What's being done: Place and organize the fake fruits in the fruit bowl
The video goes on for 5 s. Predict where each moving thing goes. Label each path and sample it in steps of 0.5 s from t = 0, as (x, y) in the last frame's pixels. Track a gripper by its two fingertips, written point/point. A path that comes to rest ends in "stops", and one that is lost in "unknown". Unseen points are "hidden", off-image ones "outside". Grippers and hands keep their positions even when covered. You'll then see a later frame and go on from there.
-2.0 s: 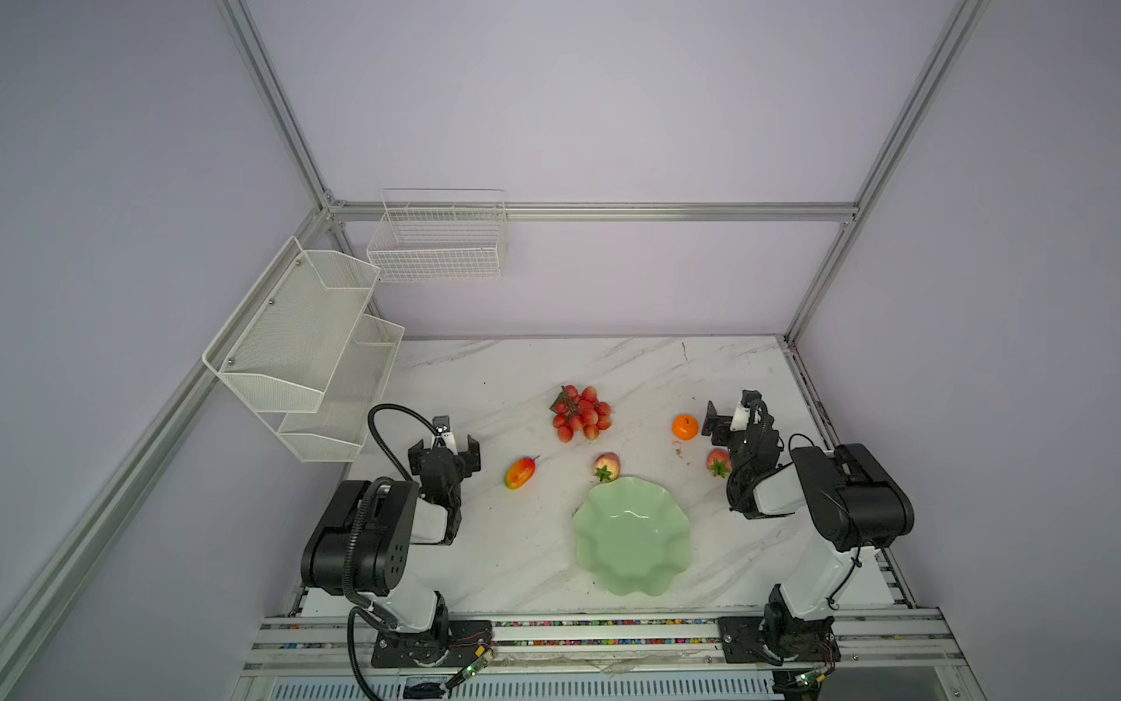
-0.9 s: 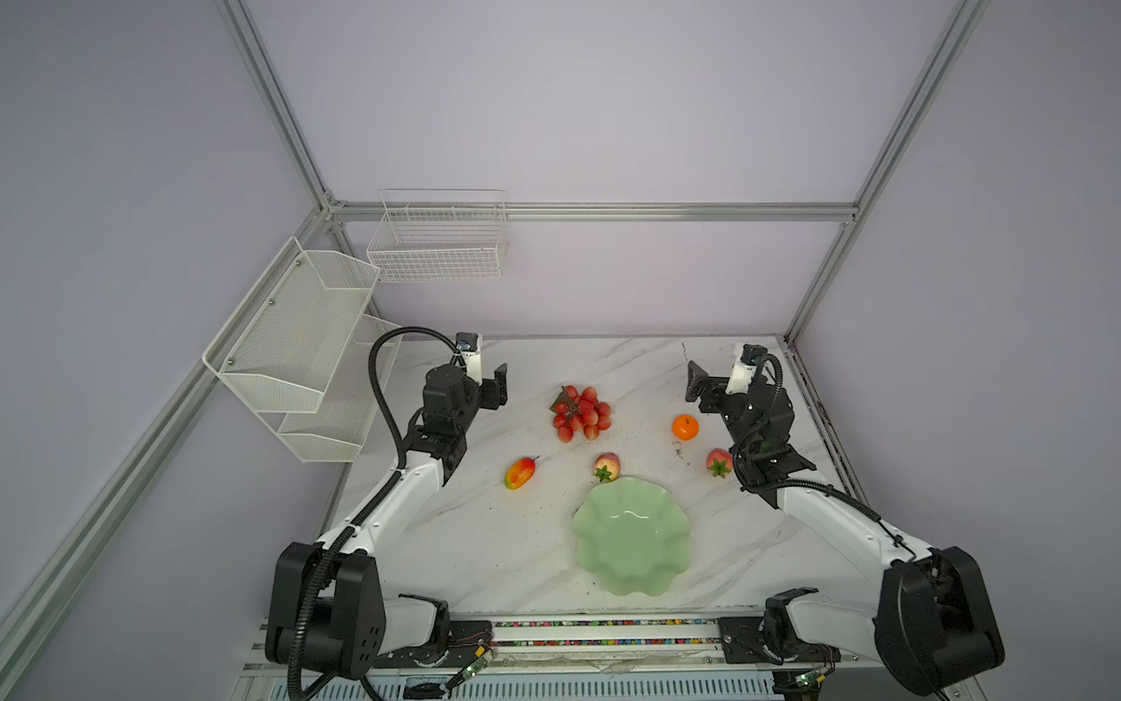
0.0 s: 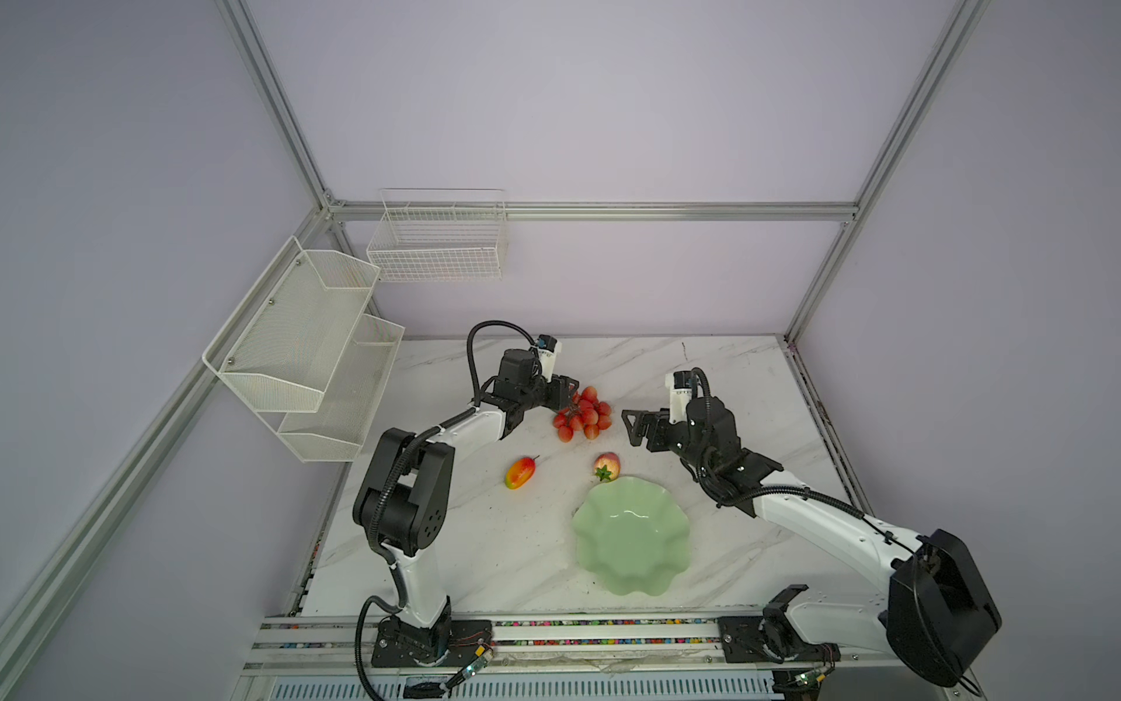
bunch of red lychees: (582, 414) (582, 414) (585, 417) (573, 389) (614, 433) (625, 517) (633, 529) (635, 539) stops
robot's left gripper: (562, 380)/(578, 384) (567, 388)/(578, 390) (573, 391)/(575, 391) (565, 362)/(567, 362) (605, 410)/(607, 412) (624, 485)/(626, 487) (636, 499)/(637, 501) (635, 511)/(640, 518) (612, 471)/(631, 493) (604, 442)/(629, 451) (597, 460)/(626, 470)
robot's right gripper: (624, 413)/(660, 411) (616, 414)/(652, 413) (616, 414)/(652, 412) (634, 412)/(670, 412) (670, 455)/(701, 459) (677, 476)/(706, 483) (675, 478)/(704, 488) (666, 487)/(696, 496) (652, 510)/(683, 515) (643, 493)/(674, 494) (642, 493)/(672, 495)

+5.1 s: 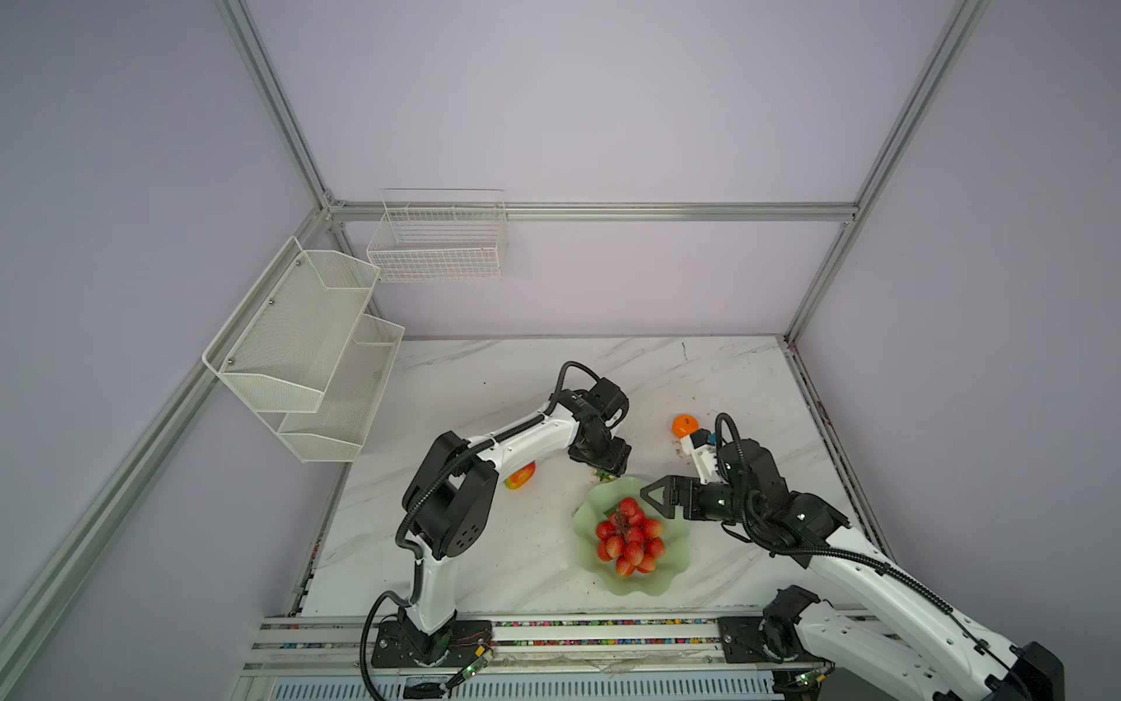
red-yellow strawberry: (606, 468) (606, 468) hidden hidden hidden hidden hidden hidden hidden (592, 526) (592, 526)
robot's left gripper: (596, 460)/(625, 471) (595, 464)/(623, 474) (599, 460)/(621, 468) (587, 431)/(608, 439) (575, 498)/(593, 513) (583, 513)/(601, 530) (584, 518)/(601, 537) (581, 514)/(601, 539) (570, 487)/(594, 510) (511, 442)/(539, 454) (512, 462)/(539, 474)
robot's right gripper: (641, 493)/(671, 496) (640, 491)/(669, 494) (639, 491)/(669, 494) (643, 494)/(672, 495) (645, 508)/(672, 507) (659, 507)/(688, 509) (658, 507)/(688, 512) (656, 506)/(687, 511) (657, 498)/(691, 510) (640, 475)/(673, 480) (638, 473)/(670, 479)

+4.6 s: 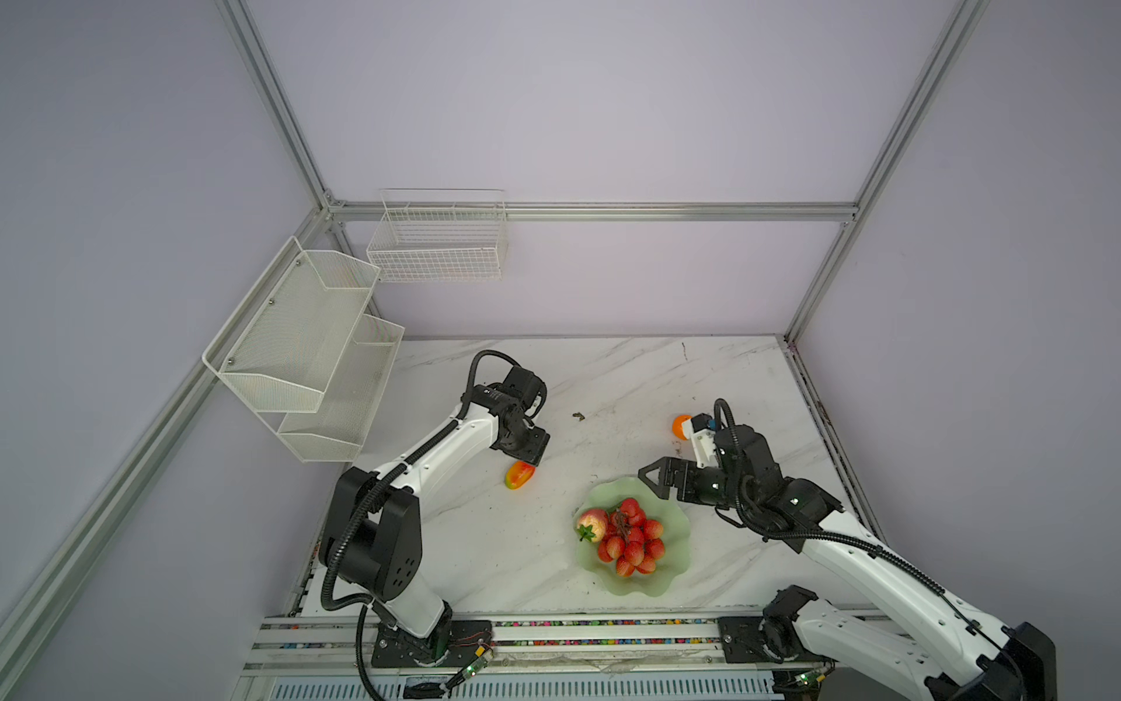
red-orange mango: (520, 471) (522, 473) (524, 474) (535, 478) (580, 491) (607, 533) (615, 562) stops
robot's left gripper: (512, 444)/(540, 456) (512, 464)/(539, 476) (516, 468)/(537, 478) (523, 465)/(539, 471) (580, 471)/(592, 487) (610, 528)/(613, 550) (613, 552)/(612, 574) (616, 546)/(612, 581) (599, 460)/(613, 504) (591, 424)/(623, 463) (587, 414)/(621, 448)
robot's right gripper: (639, 474)/(671, 479) (637, 474)/(669, 480) (636, 474)/(668, 482) (645, 476)/(675, 483) (650, 498)/(680, 503) (671, 527)/(701, 540) (679, 524)/(709, 541) (683, 511)/(715, 532) (677, 432)/(713, 455) (670, 406)/(704, 416) (676, 427)/(704, 433)

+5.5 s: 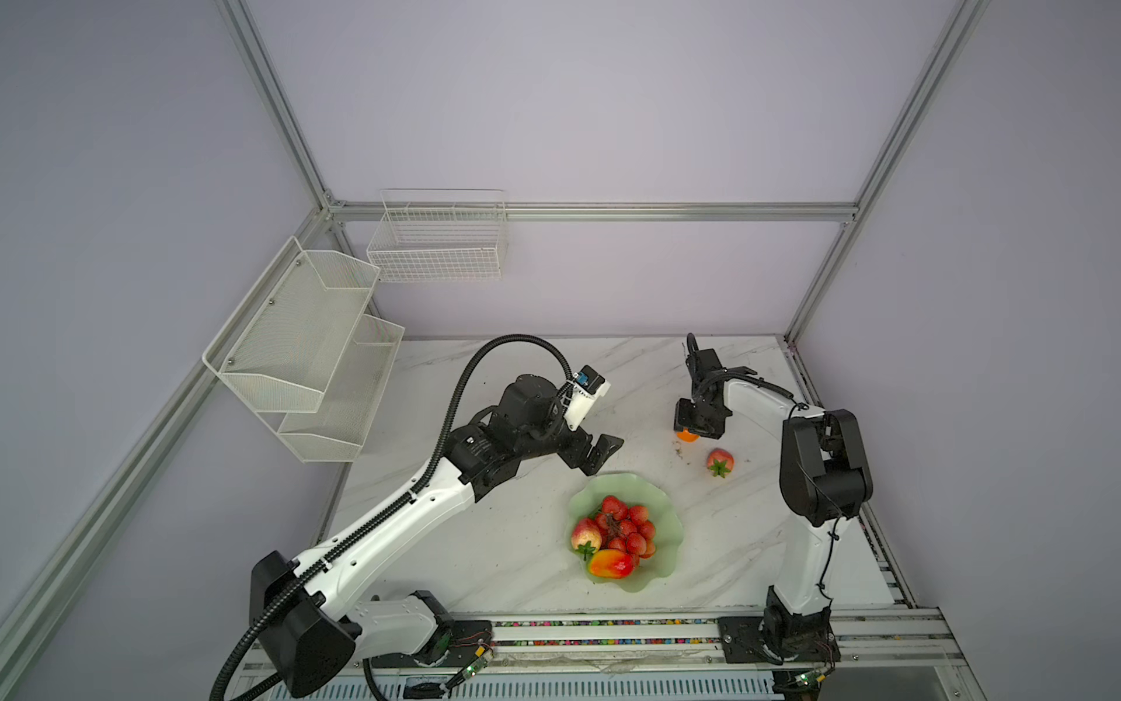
small orange: (687, 429) (647, 456) (664, 540) (661, 536) stops
red strawberry: (720, 463) (720, 463) (720, 463) (720, 463) (720, 463) (720, 463) (720, 463) (720, 463) (720, 463) (695, 457) (626, 433)
robot's left gripper: (586, 408)/(621, 442) (570, 425)/(606, 461) (574, 440)/(606, 476) (576, 441)/(607, 478) (578, 442)/(608, 481) (585, 459)/(609, 501) (588, 470)/(609, 512) (593, 470)/(613, 511) (597, 472)/(616, 512) (597, 472)/(615, 513) (572, 448)/(597, 482)
robot's right gripper: (675, 428)/(699, 433) (635, 463)/(660, 465) (652, 540)/(680, 544) (650, 536)/(678, 540) (645, 535)/(674, 538) (643, 535)/(678, 539) (669, 460)/(705, 476) (712, 440)/(748, 455) (708, 453)/(740, 466) (696, 446)/(719, 453) (618, 437)/(635, 430)

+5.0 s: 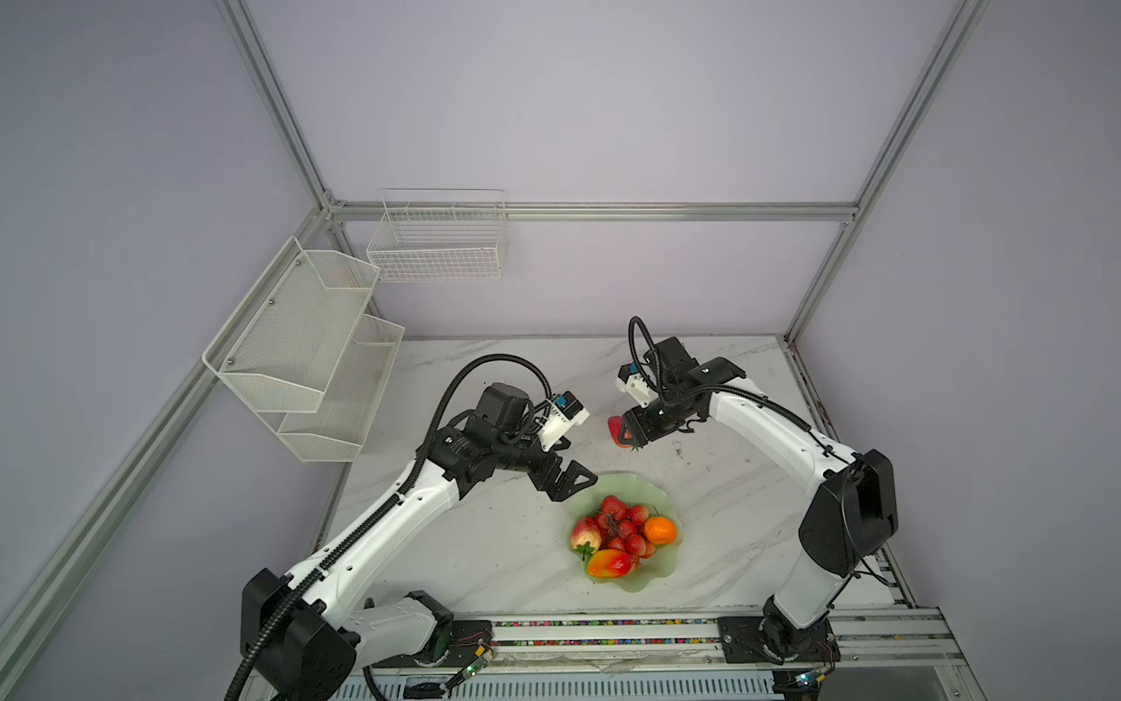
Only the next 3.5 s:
red strawberry: (622, 431) (624, 464) (629, 482) stops
robot's left gripper: (571, 446)/(596, 480) (564, 453)/(589, 484) (559, 461)/(585, 492) (560, 462)/(586, 493) (559, 462)/(585, 492) (459, 414)/(506, 423) (427, 456)/(473, 455) (430, 441)/(474, 440)
robot's right gripper: (619, 440)/(636, 432) (626, 478)/(638, 460) (633, 496)/(644, 475) (631, 500)/(642, 475) (631, 497)/(647, 466) (658, 411)/(697, 399) (725, 437)/(768, 447) (710, 407)/(752, 411)

